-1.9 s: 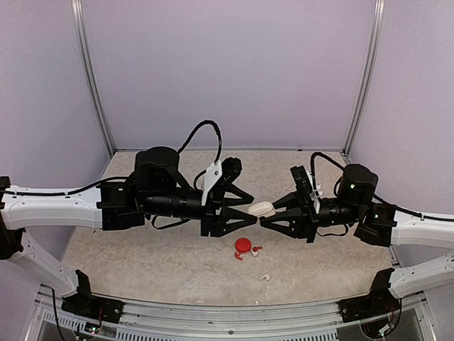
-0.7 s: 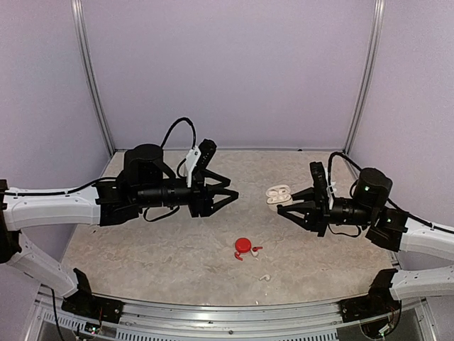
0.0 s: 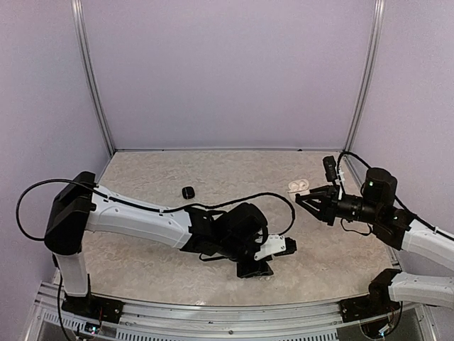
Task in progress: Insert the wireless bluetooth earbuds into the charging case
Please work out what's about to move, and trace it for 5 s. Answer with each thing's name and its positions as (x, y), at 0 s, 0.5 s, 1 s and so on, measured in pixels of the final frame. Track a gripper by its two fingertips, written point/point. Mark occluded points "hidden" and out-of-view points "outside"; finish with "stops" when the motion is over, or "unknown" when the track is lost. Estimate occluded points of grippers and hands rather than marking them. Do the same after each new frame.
white earbud: hidden hidden hidden hidden hidden (251, 205) hidden hidden hidden (187, 283) (186, 283)
robot's left gripper: (270, 260)/(271, 274) (267, 268)/(267, 281) (269, 270)/(269, 281) (267, 273)/(267, 280) (254, 251)/(255, 256) (254, 197)/(257, 202) (207, 245)/(212, 249) (188, 270)/(194, 274) (187, 276)/(197, 285) (191, 272)/(202, 279) (187, 277)/(194, 281)

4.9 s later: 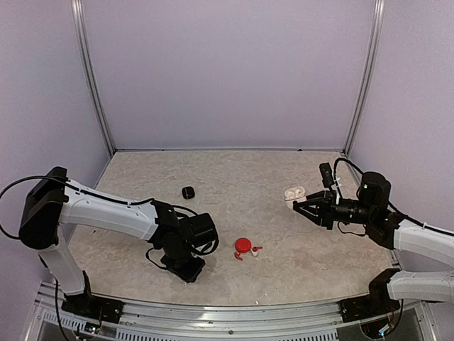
white charging case: (295, 198) (294, 195) (293, 193) (286, 196) (276, 203) (271, 206) (271, 206) (272, 205) (273, 206) (273, 207) (270, 211)
white earbud: (186, 283) hidden hidden hidden (272, 194) (273, 195) (277, 196) (279, 195) (280, 197) (280, 201) (280, 208)
robot's left gripper: (187, 276)/(195, 280) (187, 278)/(193, 281) (207, 248)/(212, 251) (236, 183)/(241, 187) (265, 193)/(270, 199) (274, 193)/(278, 198) (278, 193)/(282, 199) (279, 193)/(283, 198) (278, 193)/(283, 198) (281, 197)/(285, 203) (280, 205)/(286, 217)
robot's right gripper: (295, 206)/(296, 203) (294, 207)/(296, 203) (295, 203)/(296, 199) (281, 211)/(282, 204) (272, 216)/(273, 207) (266, 217)/(266, 209) (266, 219)/(266, 211) (268, 219)/(267, 211) (269, 219)/(269, 210) (269, 221)/(269, 213) (268, 226)/(267, 218)

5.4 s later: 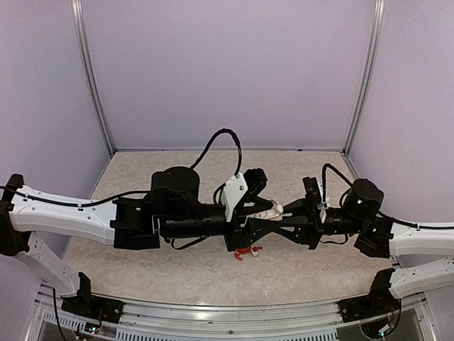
white charging case: (269, 212) (272, 202) (274, 190) (273, 187) (274, 188) (278, 189) (284, 188) (303, 179) (308, 184) stops
white earbud: (278, 210) (279, 200) (280, 188) hidden hidden (284, 190) (289, 189) (308, 179) (313, 183) stops
robot's left gripper: (271, 205)/(279, 223) (250, 194)/(267, 221) (249, 171)/(279, 192) (260, 169)/(291, 188) (256, 171)/(286, 185) (255, 177)/(283, 192) (243, 182)/(268, 199) (236, 199)/(251, 212) (253, 248)/(259, 264) (261, 248)/(263, 260) (259, 253)/(260, 262)
robot's right gripper: (268, 226)/(267, 218) (270, 209)/(271, 202) (271, 199)/(274, 193) (270, 199)/(273, 193) (271, 199)/(274, 193) (274, 200)/(277, 194) (280, 201)/(282, 195) (301, 189)/(304, 184) (304, 194)/(307, 190) stops

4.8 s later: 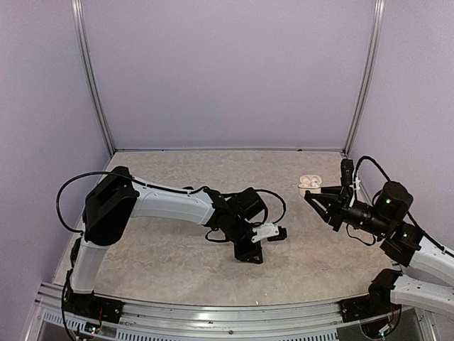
white charging case: (310, 185) (309, 185) (309, 185) (310, 185) (310, 185) (311, 185) (307, 190) (301, 199) (295, 208) (287, 212) (280, 214)
white earbud: (315, 185) (314, 185) (314, 185) (315, 185) (315, 185) (316, 185) (312, 190) (306, 199) (300, 209) (293, 212) (286, 214)
white earbud: hidden hidden (248, 252) (247, 251) (247, 251) (247, 250) (248, 240) (251, 223) hidden hidden hidden
robot's left gripper: (259, 254)/(261, 263) (253, 246)/(255, 259) (242, 245)/(245, 258) (238, 245)/(240, 255) (242, 245)/(244, 256) (243, 247)/(245, 253) (242, 245)/(243, 249) (245, 226)/(247, 230) (249, 205)/(250, 210) (254, 207)/(255, 214) (255, 201)/(257, 207)
robot's right gripper: (307, 195)/(310, 191) (307, 195)/(310, 191) (307, 195)/(310, 191) (307, 195)/(310, 191) (308, 195)/(310, 191) (308, 195)/(311, 191) (307, 197)/(309, 193) (299, 210)/(300, 204) (295, 221)/(295, 214) (289, 230)/(288, 223) (280, 227)/(280, 221)

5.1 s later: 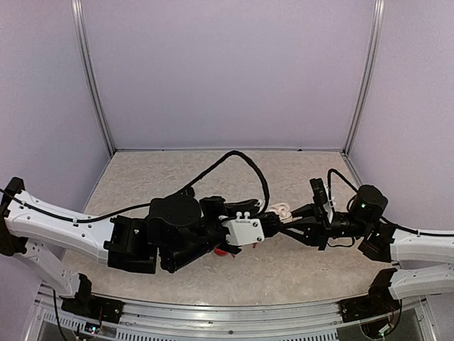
white charging case: (279, 215) (278, 207) (287, 200) stops
white earbud: (285, 215) (284, 207) (292, 198) stops
robot's left gripper: (255, 202)/(257, 208) (250, 197)/(252, 202) (209, 222)/(211, 225) (202, 234)/(208, 240) (195, 221)/(205, 225) (200, 235)/(210, 234) (201, 237)/(209, 236) (208, 239)/(215, 240) (206, 239)/(214, 241) (200, 237)/(211, 239) (195, 239)/(206, 242)
robot's right gripper: (279, 227)/(279, 221) (277, 219)/(277, 214) (286, 210)/(287, 205) (287, 210)/(289, 206) stops

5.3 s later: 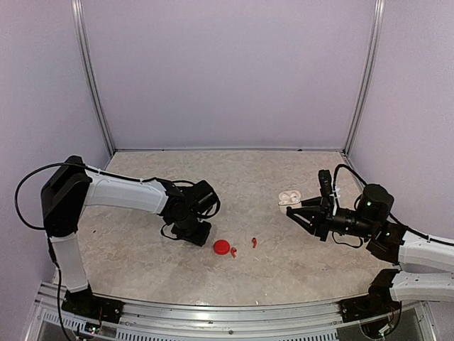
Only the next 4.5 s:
white charging case: (289, 201) (289, 201) (289, 202) (289, 201) (289, 192) (289, 182) (286, 177) stops
white earbud: (294, 200) (294, 200) (294, 200) (294, 200) (294, 192) (294, 184) (291, 180) stops
robot's left gripper: (194, 239)/(205, 242) (199, 236)/(208, 240) (200, 237)/(206, 240) (202, 237)/(205, 240) (206, 212)/(210, 214) (235, 156)/(238, 157) (261, 156)/(264, 158) (269, 163)/(271, 165) (271, 164)/(274, 167) (272, 163)/(275, 165)
robot's right gripper: (289, 211)/(290, 207) (289, 212)/(290, 207) (289, 212)/(290, 207) (288, 212)/(290, 207) (289, 204)/(290, 199) (286, 193)/(289, 187) (284, 187)/(286, 179) (278, 192)/(280, 183) stops

